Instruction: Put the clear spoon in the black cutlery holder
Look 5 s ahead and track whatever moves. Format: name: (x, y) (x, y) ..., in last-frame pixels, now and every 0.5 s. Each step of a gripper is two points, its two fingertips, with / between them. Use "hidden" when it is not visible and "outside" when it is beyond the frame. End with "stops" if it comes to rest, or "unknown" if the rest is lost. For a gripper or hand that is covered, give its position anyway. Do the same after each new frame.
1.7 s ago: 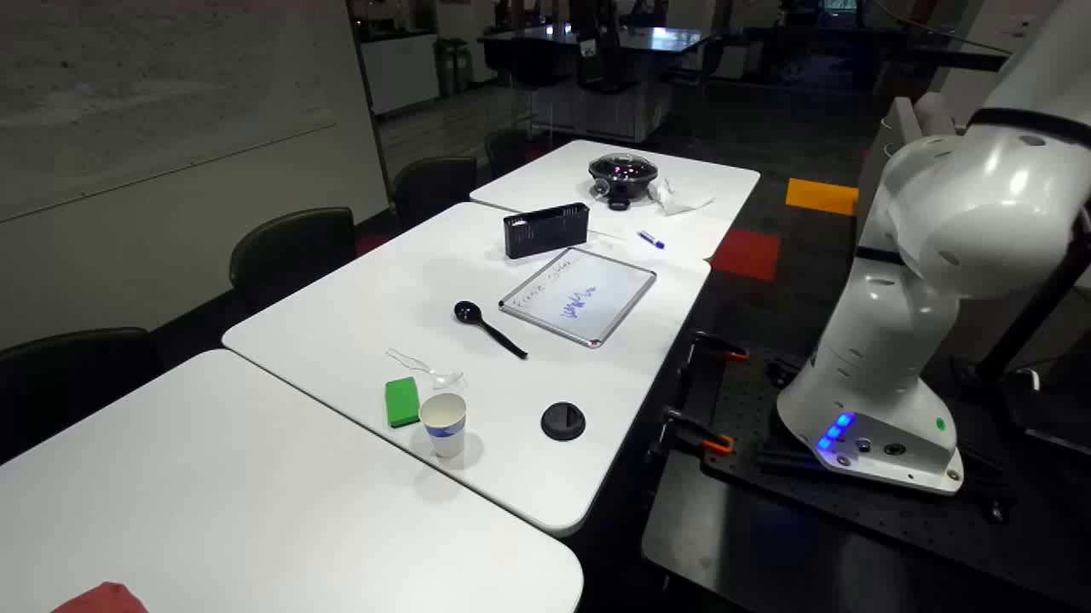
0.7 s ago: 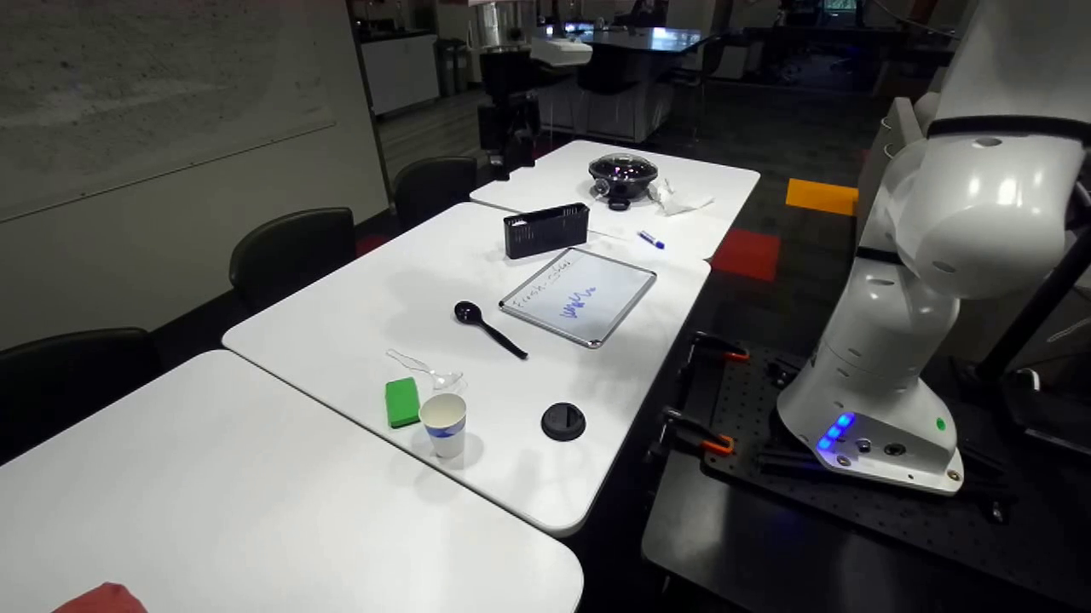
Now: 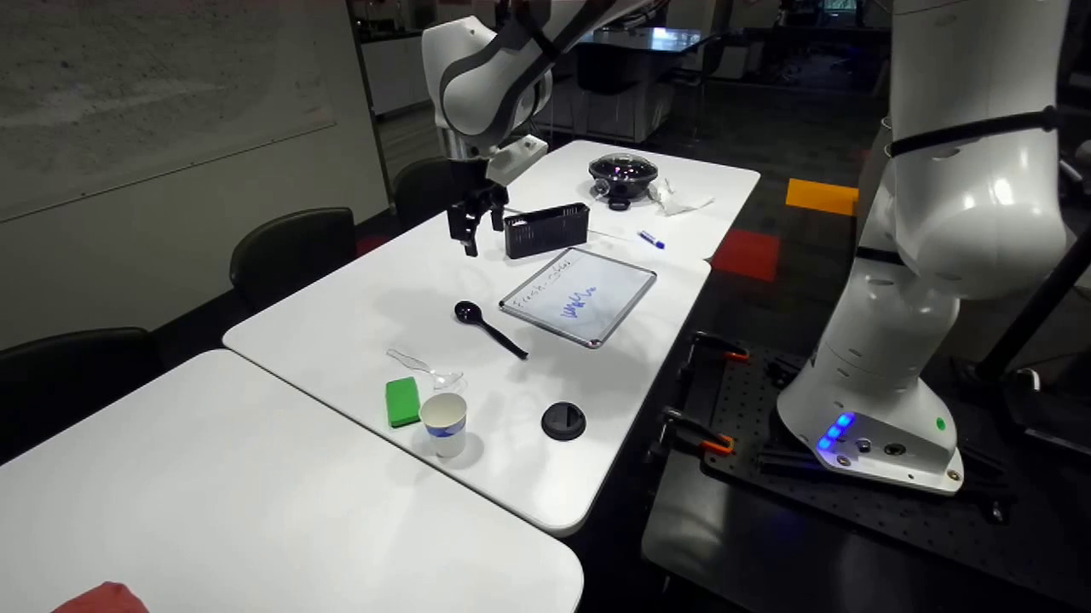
clear plastic spoon: (426, 370) (426, 370) (426, 370) (426, 370) (426, 370) (426, 370) (426, 370) (423, 366) (430, 328) (469, 253) (500, 211)
gripper: (496, 231)/(472, 254) (484, 247)/(458, 268) (469, 300)/(444, 322) (455, 320)/(430, 343) (447, 336)/(424, 361) (441, 346)/(419, 372) (435, 353)/(418, 374) (427, 359)/(422, 366) (422, 331)/(416, 338) (468, 249)/(465, 257) (499, 210)/(499, 219)

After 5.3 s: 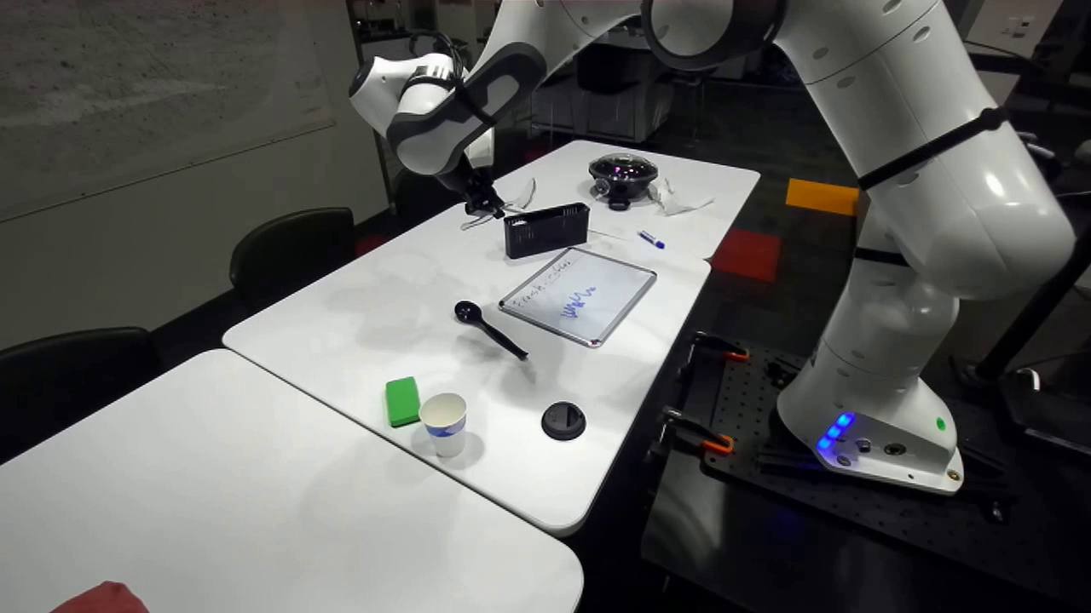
clear plastic spoon: (501, 208) (529, 175) (557, 141) (564, 147) (571, 153) (571, 176) (566, 191) hidden hidden hidden (561, 209)
gripper: (499, 208)/(500, 217) (529, 160)/(533, 167) (555, 135)/(561, 140) (561, 138)/(567, 143) (568, 147)/(575, 150) (550, 161)/(558, 161) (535, 173)/(543, 173) (538, 179)/(546, 178) (541, 196)/(548, 195) (540, 207)/(553, 205) (526, 200)/(555, 199)

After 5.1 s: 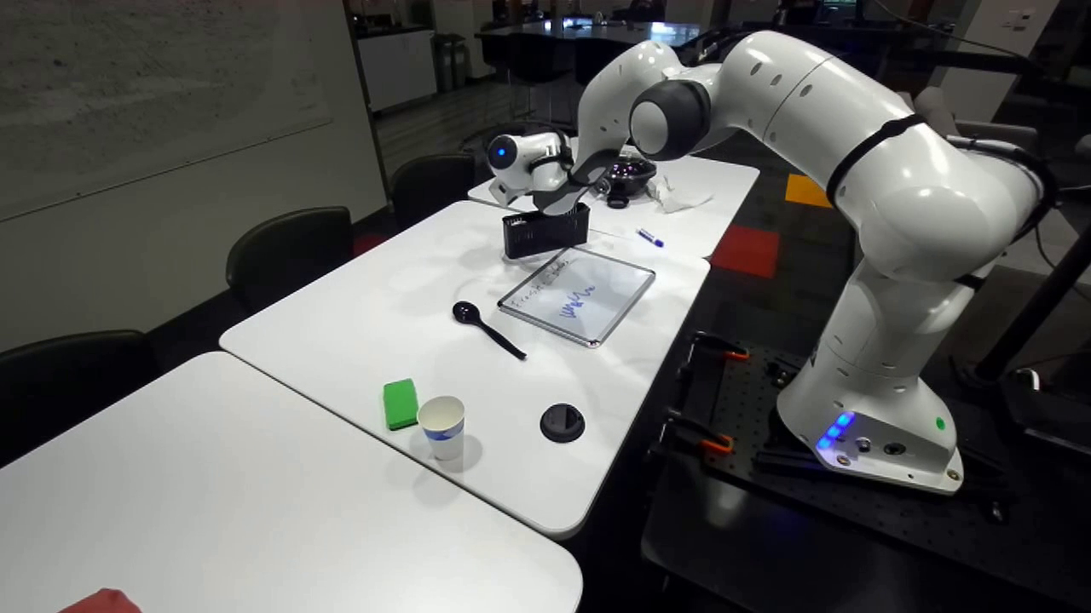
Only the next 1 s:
gripper: (523, 193)/(552, 194) (533, 155)/(562, 160) (538, 118)/(569, 125)

